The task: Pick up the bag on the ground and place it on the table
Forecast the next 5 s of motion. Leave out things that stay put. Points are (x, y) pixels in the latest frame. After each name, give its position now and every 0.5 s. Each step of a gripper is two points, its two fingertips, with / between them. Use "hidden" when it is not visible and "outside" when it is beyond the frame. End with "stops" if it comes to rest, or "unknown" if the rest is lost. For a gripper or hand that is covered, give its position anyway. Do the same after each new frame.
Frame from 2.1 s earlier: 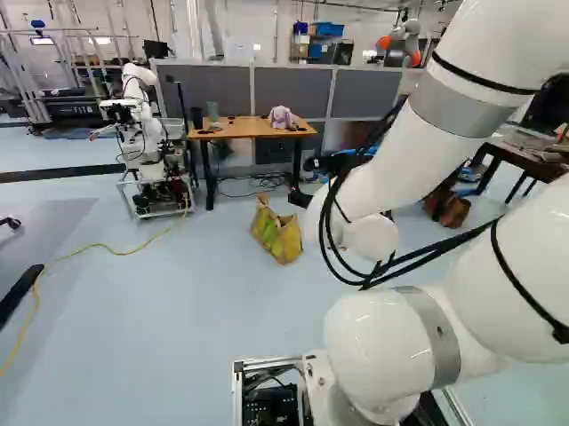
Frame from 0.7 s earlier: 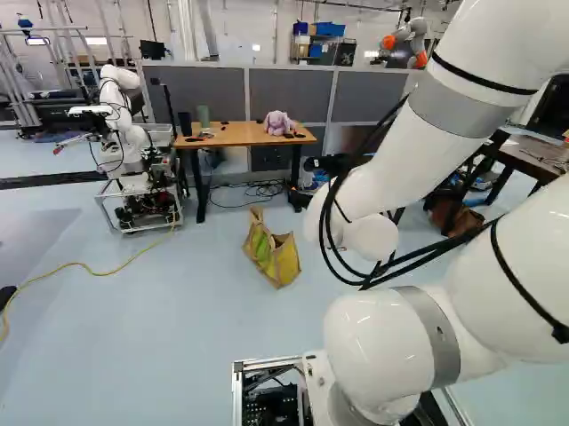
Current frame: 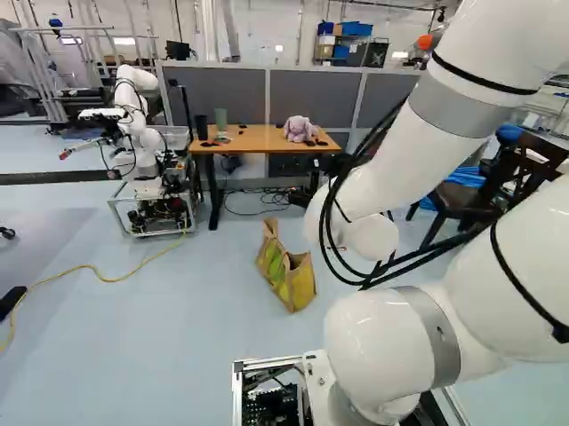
yellow and green burlap tote bag: (286, 270) (291, 287) (293, 294) (293, 299) stops
robot's right gripper: (294, 191)/(333, 190) (294, 191)/(333, 190) (294, 190)/(333, 189) (292, 187)/(330, 186) (290, 194)/(325, 193) (288, 200)/(321, 199) (286, 209)/(317, 208) (286, 224)/(316, 222) (286, 235)/(316, 234) (285, 243)/(315, 241) (284, 249)/(312, 246)

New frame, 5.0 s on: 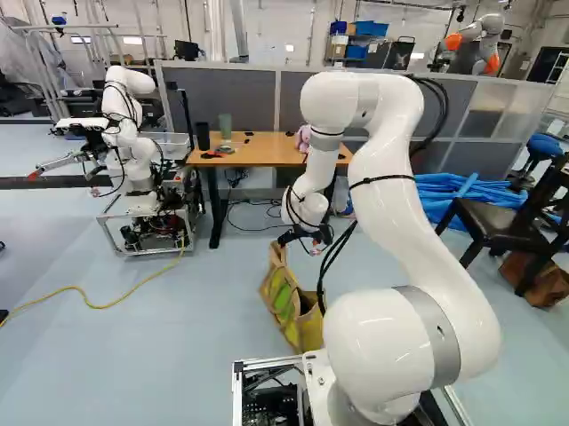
robot's right gripper: (284, 249)/(312, 246) (282, 255)/(310, 250) (281, 261)/(308, 255) (281, 269)/(304, 258) (281, 276)/(303, 261) (281, 281)/(302, 266) (281, 285)/(301, 271) (281, 289)/(301, 275) (286, 287)/(295, 281) (290, 284)/(291, 283) (291, 279)/(292, 279)

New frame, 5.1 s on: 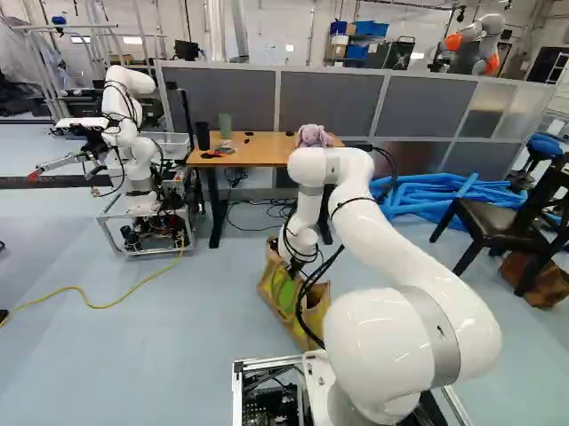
yellow and green burlap tote bag: (293, 298) (296, 296) (298, 293) (300, 289) (302, 286) (302, 281) (303, 274) (304, 268) (305, 263) (307, 258) (308, 250)
robot's right gripper: (291, 278)/(292, 278) (292, 274)/(293, 274) (294, 272)/(295, 271) (296, 268)/(297, 267) (297, 265)/(298, 264) (298, 258)/(299, 258) (298, 252)/(299, 252) (299, 246)/(300, 246) (299, 241)/(300, 240) (300, 235)/(301, 235) (300, 228)/(302, 227)

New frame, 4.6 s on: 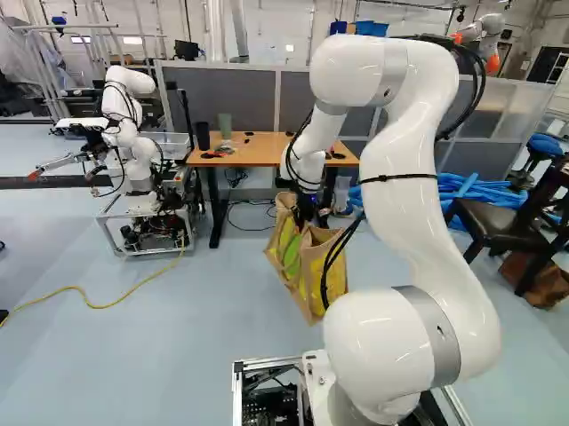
yellow and green burlap tote bag: (308, 257) (309, 248) (307, 238) (307, 229) (307, 220) (307, 212) (307, 205) (308, 198) (308, 191) (309, 183) (310, 175)
robot's right gripper: (300, 234)/(301, 234) (300, 225)/(301, 225) (300, 215)/(301, 215) (300, 207)/(301, 206) (300, 198)/(301, 198) (300, 190)/(301, 190) (301, 183)/(302, 183) (301, 175)/(302, 175) (301, 167)/(302, 167) (302, 159)/(303, 159) (302, 151)/(303, 150)

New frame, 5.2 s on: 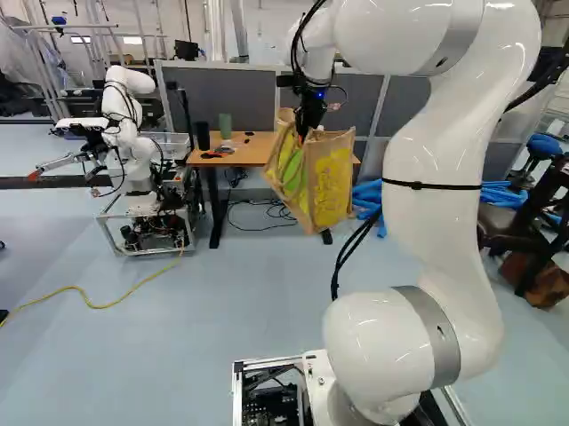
yellow and green burlap tote bag: (311, 172) (312, 165) (314, 158) (317, 149) stops
robot's right gripper: (302, 148)/(304, 147) (304, 140)/(305, 140) (305, 132)/(306, 132) (306, 123)/(307, 123) stops

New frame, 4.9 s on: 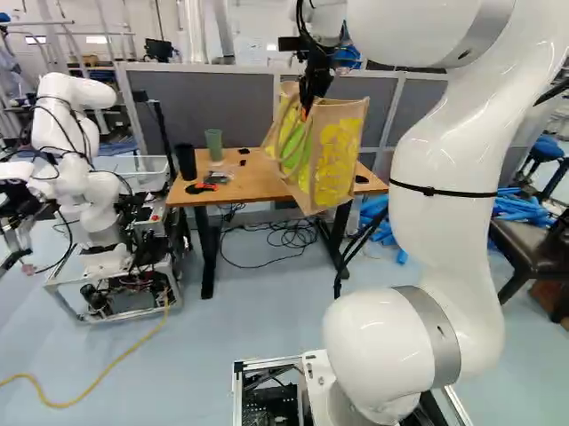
yellow and green burlap tote bag: (316, 147) (317, 146) (315, 147) (315, 147) (313, 145) (307, 149) (299, 156) (296, 163) (293, 171) stops
robot's right gripper: (306, 122)/(308, 122) (306, 122)/(308, 122) (306, 122)/(308, 122) (306, 122)/(308, 122) (305, 121)/(307, 121) (301, 122)/(302, 122) (292, 131)/(293, 131) (286, 140)/(288, 140) (287, 148)/(288, 148) (288, 150)/(289, 150) (283, 150)/(294, 149)

